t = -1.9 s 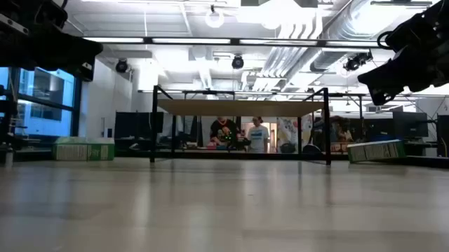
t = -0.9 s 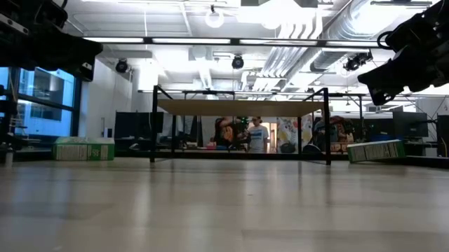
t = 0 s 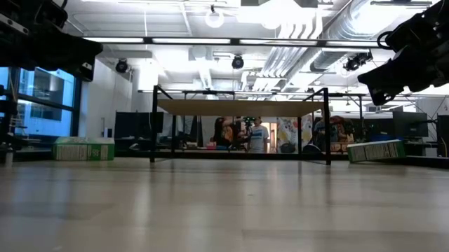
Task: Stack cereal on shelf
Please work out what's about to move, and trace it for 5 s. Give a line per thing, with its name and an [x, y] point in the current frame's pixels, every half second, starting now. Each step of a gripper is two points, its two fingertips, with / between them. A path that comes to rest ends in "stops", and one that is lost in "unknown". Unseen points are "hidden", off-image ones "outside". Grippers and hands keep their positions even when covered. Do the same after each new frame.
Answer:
robot's right gripper: [360, 79]/[360, 79] [360, 79]/[360, 79] [360, 79]/[360, 79] [360, 79]/[360, 79] [360, 79]/[360, 79] [360, 79]/[360, 79] [359, 79]/[359, 79] [347, 14]/[347, 14] [342, 62]/[348, 64] [373, 105]/[395, 107] [371, 127]/[390, 128]

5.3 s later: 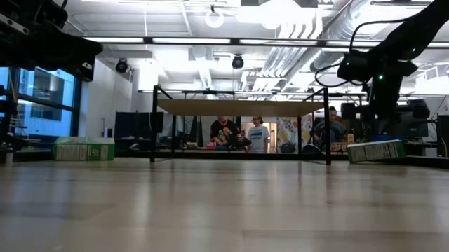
green cereal box: [376, 151] [376, 151] [375, 152] [376, 154] [380, 157] [380, 158] [379, 159] [366, 159] [339, 158] [326, 158] [326, 158]
robot's right gripper: [374, 135]/[378, 135] [370, 139]/[370, 139] [365, 147]/[365, 147] [367, 149]/[367, 149] [377, 151]/[377, 151] [378, 153]/[378, 153] [400, 158]/[400, 158] [393, 155]/[393, 155] [372, 167]/[372, 167] [344, 151]/[344, 151] [353, 137]/[353, 137]

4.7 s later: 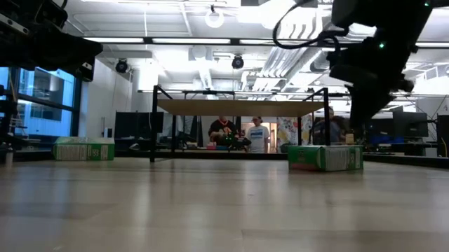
green cereal box: [326, 158] [326, 158] [326, 158] [308, 159] [290, 159] stops
robot's left gripper: [101, 48]/[101, 48] [101, 48]/[101, 48] [101, 48]/[101, 48] [101, 48]/[101, 48] [101, 48]/[101, 48] [101, 48]/[101, 48] [102, 4]/[102, 4] [154, 61]/[154, 61] [203, 132]/[203, 132] [225, 165]/[225, 165] [230, 166]/[230, 166]
robot's right gripper: [353, 129]/[353, 129] [346, 139]/[346, 139] [338, 145]/[338, 145] [336, 148]/[336, 148] [317, 139]/[317, 139] [338, 140]/[338, 140] [351, 150]/[351, 150] [350, 132]/[350, 132] [337, 145]/[337, 145] [338, 156]/[338, 156] [336, 137]/[336, 137]

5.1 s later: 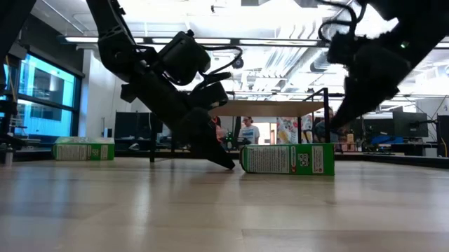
green cereal box: [287, 160] [286, 159] [289, 154] [294, 138] [272, 152] [264, 160] [264, 160] [266, 160] [270, 135] [271, 129] [271, 129]
robot's left gripper: [230, 166]/[230, 166] [236, 161]/[236, 161] [245, 149]/[245, 149] [262, 105]/[262, 105] [278, 87]/[278, 87] [245, 105]/[245, 105] [197, 151]/[197, 151] [215, 171]/[215, 171] [232, 110]/[232, 110] [250, 97]/[250, 97] [241, 88]/[241, 88]
robot's right gripper: [329, 128]/[329, 128] [319, 143]/[319, 143] [320, 145]/[320, 145] [323, 148]/[323, 148] [311, 139]/[311, 139] [311, 138]/[311, 138] [293, 120]/[293, 120] [288, 144]/[288, 144] [288, 145]/[288, 145] [286, 143]/[286, 143] [297, 129]/[297, 129]

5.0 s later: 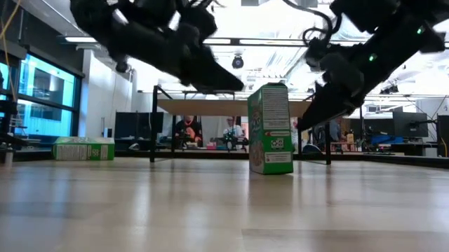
robot's left gripper: [241, 88]/[241, 88] [183, 14]/[183, 14] [166, 14]/[166, 14] stops
robot's right gripper: [297, 129]/[297, 129] [278, 20]/[282, 36] [252, 8]/[265, 22] [260, 49]/[279, 53] [261, 78]/[282, 80] [245, 72]/[266, 77] [244, 70]/[273, 76] [253, 91]/[284, 94] [247, 98]/[279, 103] [245, 98]/[278, 103] [246, 112]/[278, 114]

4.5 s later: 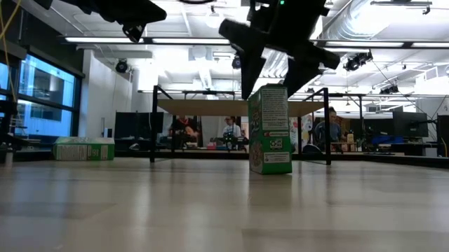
green cereal box: [269, 129] [278, 125] [287, 121] [306, 79] [303, 34] [292, 54] [290, 70] [287, 85] stops
robot's left gripper: [164, 16]/[164, 16] [164, 16]/[164, 16] [164, 16]/[164, 16] [159, 37]/[159, 37] [166, 4]/[166, 4] stops
robot's right gripper: [245, 98]/[278, 103] [246, 112]/[278, 114] [261, 115]/[279, 115] [309, 70]/[315, 72] [305, 11]/[309, 14] [288, 59]/[289, 59] [286, 74]/[286, 75] [286, 81]/[287, 82] [284, 74]/[287, 75] [280, 50]/[284, 52] [296, 57]/[296, 57]

